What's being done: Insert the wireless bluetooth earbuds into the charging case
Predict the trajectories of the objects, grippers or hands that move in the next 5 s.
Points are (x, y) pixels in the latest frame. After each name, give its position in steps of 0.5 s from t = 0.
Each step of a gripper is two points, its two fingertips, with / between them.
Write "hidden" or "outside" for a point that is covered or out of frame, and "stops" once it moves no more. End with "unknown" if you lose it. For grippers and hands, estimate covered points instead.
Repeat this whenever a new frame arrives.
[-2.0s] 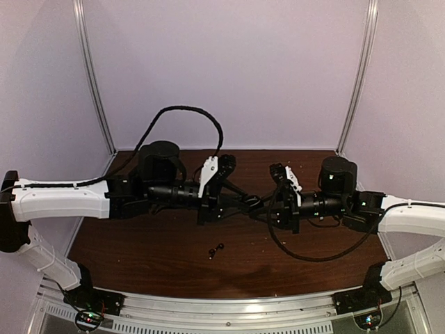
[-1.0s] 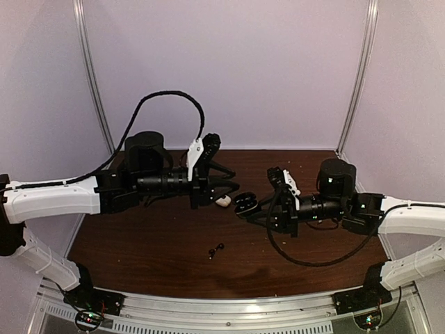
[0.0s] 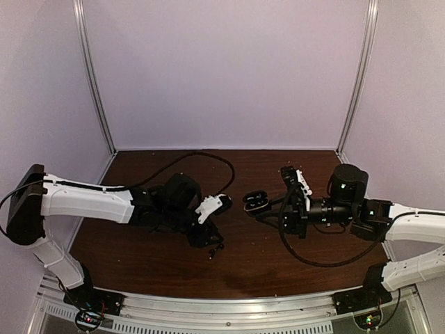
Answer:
black charging case: (256, 202) (261, 204) (261, 205) (261, 204) (262, 197) (258, 189) (251, 186) (246, 186) stops
black earbud: (220, 246) (220, 246) (220, 246) hidden hidden hidden (216, 170) (228, 176) (235, 182) (237, 183) (239, 182)
left gripper: (222, 239)/(218, 243) (225, 244)/(217, 247) (223, 246)/(216, 248) (221, 246)/(218, 248) (217, 222)/(215, 224) (212, 181)/(214, 184) (215, 167)/(217, 172) (227, 173)/(230, 178) (233, 178)/(235, 184) (235, 180)/(238, 184) (237, 178)/(239, 183)
right gripper: (259, 206)/(256, 218) (265, 207)/(261, 220) (265, 208)/(261, 221) (265, 207)/(261, 220) (265, 201)/(260, 213) (261, 194)/(255, 204) (253, 191)/(247, 202) (247, 191)/(241, 201) stops

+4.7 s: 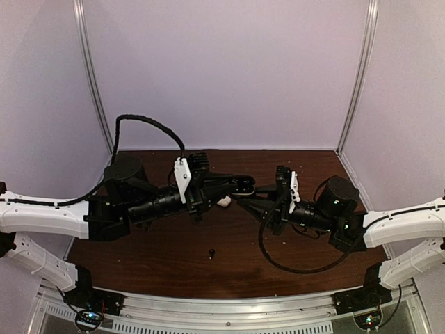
black charging case: (243, 186) (245, 183) (246, 181) (247, 181) (247, 179) (248, 177) (246, 190) (243, 199) (241, 207) stops
left gripper: (236, 180)/(238, 184) (238, 177)/(240, 182) (239, 175)/(242, 181) (240, 174)/(242, 180) (240, 172)/(243, 181) (232, 174)/(240, 192) (219, 174)/(226, 202) (223, 180)/(228, 209) (230, 186)/(232, 215) (231, 185)/(234, 212) (227, 180)/(230, 207)
right gripper: (244, 191)/(237, 202) (245, 189)/(239, 199) (246, 187)/(240, 197) (247, 186)/(240, 196) (247, 185)/(241, 194) (248, 183)/(242, 192) (248, 194)/(242, 205) (246, 203)/(241, 214) (245, 210)/(240, 222) stops

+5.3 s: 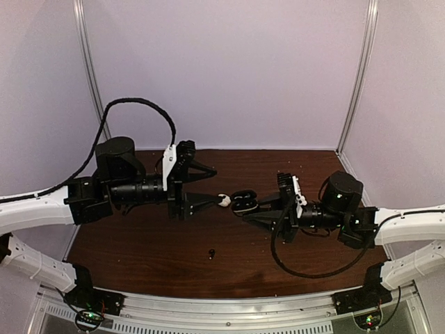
black charging case: (244, 202) (255, 201) (265, 200) (274, 199) (276, 198) (275, 198) (275, 199) (275, 199) (276, 197) (277, 192) (272, 184)
black earbud: (211, 254) (211, 254) (211, 254) (211, 254) (211, 254) (212, 257) (212, 259) hidden hidden hidden (227, 164)
left gripper: (217, 172)/(222, 199) (216, 200)/(218, 219) (216, 229)/(213, 239) (215, 253)/(209, 256) (215, 254)/(210, 256) (215, 256)/(211, 259) (215, 259)/(211, 261) (215, 260)/(210, 262) (211, 253)/(207, 255) (209, 214)/(207, 216) (226, 161)/(228, 165)
right gripper: (248, 206)/(243, 218) (258, 205)/(253, 216) (268, 204)/(262, 215) (276, 203)/(271, 213) (277, 202)/(272, 212) (277, 203)/(271, 212) (277, 203)/(271, 213) (277, 203)/(271, 213) (277, 201)/(272, 211) (278, 197)/(272, 206) (272, 189)/(265, 197)

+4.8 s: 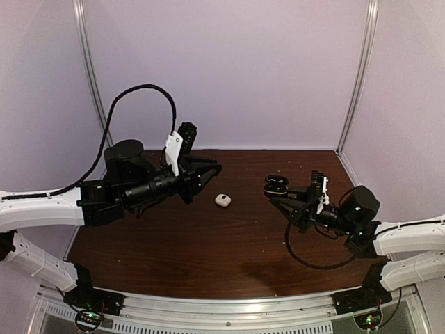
black charging case: (276, 186) (264, 179) (255, 174) (250, 172) (249, 173) (250, 174) (250, 174) (251, 174) (260, 186) (275, 190) (283, 187)
black earbud: (220, 167) (232, 161) hidden hidden hidden hidden hidden hidden hidden (224, 180) (201, 221)
left gripper: (220, 165)/(221, 168) (235, 160)/(238, 164) (245, 166)/(248, 170) (251, 169)/(253, 173) (255, 168)/(257, 172) (257, 168)/(259, 173) (258, 168)/(260, 172) (260, 166)/(262, 171) (246, 161)/(248, 165) (223, 177)/(225, 181) (203, 219)/(202, 221)
right gripper: (276, 191)/(270, 200) (264, 185)/(257, 193) (254, 180)/(247, 188) (249, 178)/(242, 186) (248, 180)/(241, 189) (248, 181)/(241, 191) (249, 181)/(241, 191) (249, 181)/(242, 190) (259, 192)/(252, 199) (274, 195)/(267, 202) (281, 192)/(274, 200)

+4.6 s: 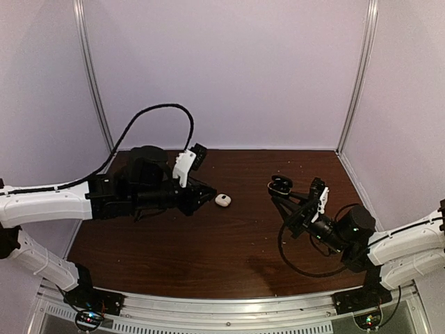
black charging case: (280, 186) (283, 188) (286, 189) (290, 189) (293, 188) (295, 188) (293, 187) (291, 186) (272, 175) (257, 166) (255, 165)
black earbud: (215, 192) (198, 228) (183, 260) (184, 260) (184, 260) (184, 260) hidden hidden hidden (248, 166) hidden
left gripper: (215, 190)/(216, 193) (200, 227)/(198, 229) (187, 259)/(182, 260) (189, 259)/(185, 260) (189, 260)/(185, 261) (190, 259)/(185, 260) (195, 243)/(191, 244) (201, 225)/(198, 226) (225, 191)/(225, 194) (246, 162)/(248, 167) (255, 157)/(257, 162)
right gripper: (279, 191)/(272, 199) (282, 192)/(275, 200) (285, 194)/(279, 201) (288, 194)/(282, 201) (291, 193)/(285, 200) (293, 193)/(286, 201) (291, 192)/(285, 200) (289, 191)/(282, 198) (271, 180)/(264, 187) (255, 172)/(248, 179) (253, 171)/(245, 178)

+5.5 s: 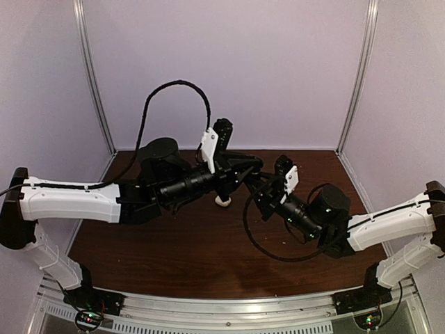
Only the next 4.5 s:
black charging case: (253, 166) (253, 166) (254, 166) (256, 164) (257, 164) (259, 165) (260, 166) (261, 166) stops
right gripper: (252, 172)/(244, 180) (252, 172)/(244, 180) (252, 171)/(244, 179) (254, 169)/(246, 177) (254, 169)/(247, 177) (258, 170)/(251, 178) (258, 172)/(251, 179) (259, 172)/(252, 179) (261, 172)/(254, 177) (263, 171)/(255, 177)

